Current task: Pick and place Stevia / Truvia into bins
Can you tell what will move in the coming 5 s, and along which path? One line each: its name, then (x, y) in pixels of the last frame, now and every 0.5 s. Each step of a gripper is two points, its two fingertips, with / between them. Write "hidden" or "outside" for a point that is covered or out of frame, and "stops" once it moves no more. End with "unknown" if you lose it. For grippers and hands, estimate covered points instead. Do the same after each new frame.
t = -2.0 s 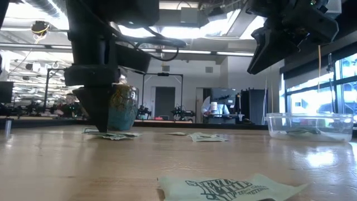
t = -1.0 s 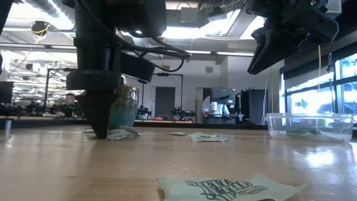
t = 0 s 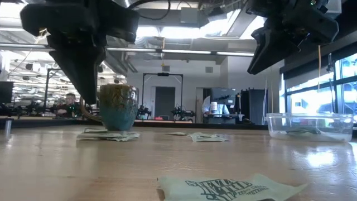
green sweetener packet: (99, 136) (99, 136) (99, 136) (99, 136) (99, 136) (99, 136) (98, 130) (91, 109) hidden hidden hidden
robot's left gripper: (95, 104)/(95, 104) (105, 114)/(105, 115) (97, 124)/(97, 125) (100, 124)/(100, 125) (94, 137)/(94, 139) (94, 140)/(94, 142) (90, 139)/(90, 139) (70, 99)/(70, 99) outside outside outside

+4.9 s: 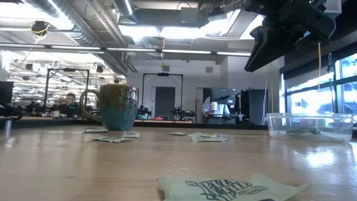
green sweetener packet: (113, 139) (113, 139) (113, 139) (113, 139) (115, 136) (109, 132) (24, 72) hidden hidden hidden hidden
robot's left gripper: outside outside (103, 92)/(100, 91) (120, 131)/(114, 134) (119, 144)/(116, 146) (110, 133)/(110, 134) (38, 74)/(36, 73) outside outside outside outside

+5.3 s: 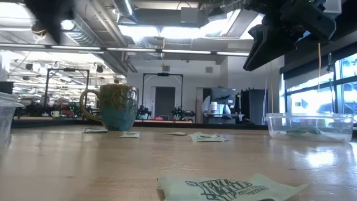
green sweetener packet: (130, 135) (130, 135) (130, 135) (130, 135) (129, 134) (112, 111) (64, 55) hidden hidden hidden hidden
robot's left gripper: (62, 45)/(59, 38) (131, 82)/(132, 80) (132, 126)/(134, 127) (128, 136)/(130, 137) (128, 136)/(129, 137) (122, 117)/(122, 117) (28, 45)/(27, 44) outside outside (68, 62)/(69, 63) (90, 32)/(91, 32)

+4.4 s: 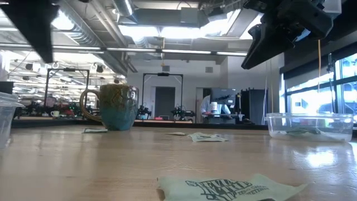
green and white Truvia packet: (95, 131) (95, 131) (95, 131) (95, 131) (95, 131) (95, 131) (96, 134) (97, 137) (97, 136) (99, 129) (121, 95)
robot's left gripper: (50, 62)/(50, 62) (89, 40)/(90, 40) (97, 60)/(98, 58) (103, 89)/(104, 89) (99, 116)/(101, 117) (95, 129)/(98, 131) (91, 137)/(93, 139) (96, 141)/(93, 143) (94, 143)/(91, 144) (98, 136)/(98, 136) (117, 113)/(116, 113)
robot's right gripper: (246, 68)/(243, 68) (246, 68)/(243, 68) (246, 68)/(243, 68) (246, 68)/(244, 68) (246, 68)/(244, 68) (246, 68)/(243, 68) (246, 68)/(243, 68) (246, 68)/(243, 68) (246, 68)/(243, 68) (241, 63)/(239, 63) (216, 40)/(210, 41)

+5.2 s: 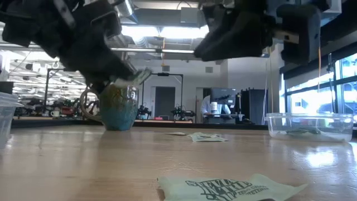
green and white Truvia packet: (132, 78) (135, 60) (136, 54) (132, 52) (130, 51) (130, 50) (130, 45) (129, 41) (139, 49) (158, 58) (206, 57)
robot's left gripper: (134, 80)/(134, 79) (138, 60)/(138, 58) (140, 53)/(139, 51) (138, 50)/(137, 48) (136, 47)/(135, 45) (136, 46)/(135, 44) (135, 35)/(134, 32) (134, 35)/(133, 33) (136, 37)/(134, 34) (150, 28)/(144, 20) (152, 50)/(148, 43)
robot's right gripper: (204, 57)/(197, 54) (177, 29)/(172, 25) (167, 13)/(164, 10) (143, 39)/(139, 34) (147, 50)/(143, 45) (151, 54)/(146, 46) (149, 47)/(144, 38) (148, 41)/(146, 36) (148, 38)/(147, 37) (169, 58)/(168, 57) (228, 5)/(227, 5)

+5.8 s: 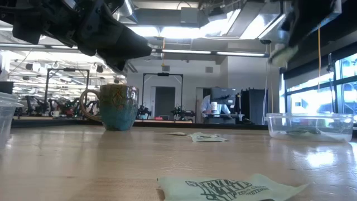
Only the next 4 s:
green and white Truvia packet: (283, 55) (292, 107) (299, 121) (302, 131) stops
robot's left gripper: (151, 50)/(148, 44) (149, 58)/(145, 53) (149, 58)/(145, 54) (151, 59)/(147, 56) (154, 60)/(152, 58) (160, 64)/(161, 61) (160, 64)/(161, 61) (181, 53)/(180, 51) (200, 57)/(194, 52)
robot's right gripper: (291, 44)/(291, 44) (297, 100)/(296, 100) (303, 109)/(302, 108) (306, 109)/(303, 109) (278, 92)/(276, 94) (267, 53)/(262, 58) (266, 55)/(262, 60) (265, 54)/(260, 58) (264, 53)/(260, 57)

